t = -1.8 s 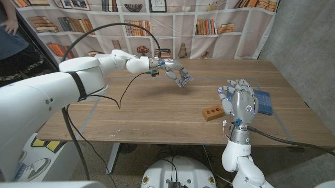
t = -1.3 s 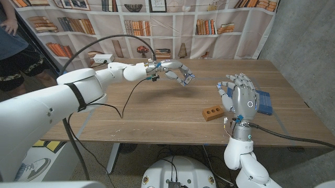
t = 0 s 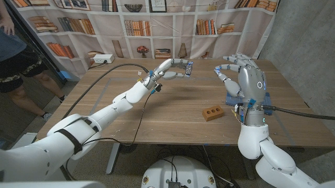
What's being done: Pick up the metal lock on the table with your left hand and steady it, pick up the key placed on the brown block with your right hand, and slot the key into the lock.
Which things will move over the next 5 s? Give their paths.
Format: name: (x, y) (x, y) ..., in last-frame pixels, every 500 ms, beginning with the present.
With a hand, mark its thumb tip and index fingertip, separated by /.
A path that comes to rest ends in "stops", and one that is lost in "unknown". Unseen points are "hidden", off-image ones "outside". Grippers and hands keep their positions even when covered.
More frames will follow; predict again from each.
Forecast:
metal lock: (189, 69) (191, 63) (193, 60) (193, 62) (193, 65) (194, 68) (194, 70) (194, 71) (193, 72) stops
small key: (215, 70) (215, 64) (212, 59) (205, 56) (199, 56) (196, 58) (196, 60) (197, 63) (197, 65) (195, 66) (193, 66)
left robot hand: (188, 76)/(191, 63) (191, 71)/(193, 57) (192, 68)/(195, 53) (192, 69)/(196, 55) (192, 72)/(197, 58) (192, 75)/(198, 62) (191, 77)/(199, 64) (190, 78)/(199, 66) (189, 79)/(198, 67) (187, 78)/(196, 67) (186, 78)/(196, 68)
right robot hand: (216, 72)/(217, 68) (217, 66)/(218, 63) (214, 60)/(215, 57) (208, 57)/(209, 54) (202, 56)/(203, 53) (200, 58)/(198, 55) (199, 60)/(197, 57) (200, 62)/(198, 59) (200, 64)/(198, 61) (198, 65)/(196, 62) (196, 64)/(194, 62)

